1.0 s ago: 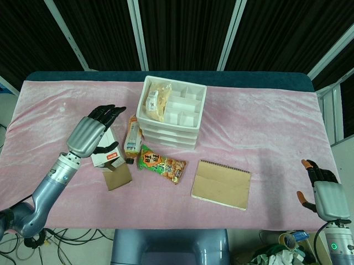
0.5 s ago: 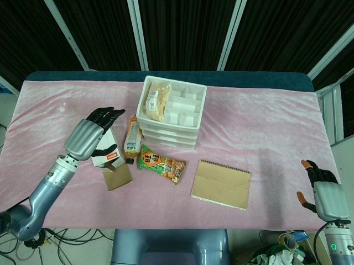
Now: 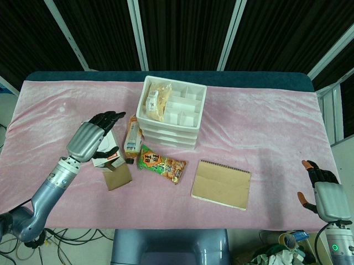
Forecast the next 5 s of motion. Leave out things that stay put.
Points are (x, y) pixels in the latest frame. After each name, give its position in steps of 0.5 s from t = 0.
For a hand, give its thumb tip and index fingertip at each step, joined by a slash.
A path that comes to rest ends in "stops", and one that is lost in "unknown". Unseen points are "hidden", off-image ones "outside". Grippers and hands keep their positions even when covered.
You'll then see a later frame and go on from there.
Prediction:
clear plastic drawer: (170, 119) (170, 119) (170, 119) (170, 119) (170, 119) (171, 119) (172, 119) (173, 120) (173, 121) (172, 126) (171, 132)
left hand: (118, 147)/(126, 113) (132, 166)/(138, 135) (149, 168)/(156, 139) (160, 163)/(168, 135) (167, 161)/(175, 135) (170, 160)/(176, 133) (173, 160)/(179, 134) (175, 161)/(181, 135) (173, 164)/(180, 137) (170, 169)/(179, 142) (167, 176)/(178, 149)

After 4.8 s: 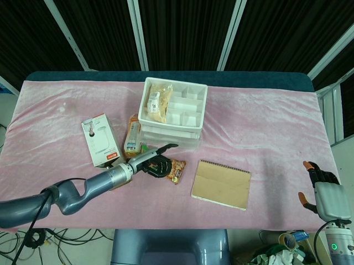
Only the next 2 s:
clear plastic drawer: (171, 129) (171, 136) (170, 142) stops
left hand: (168, 173)/(178, 145) (166, 182)/(179, 156) (163, 192)/(180, 167) (155, 200)/(174, 174) (112, 197)/(128, 165)

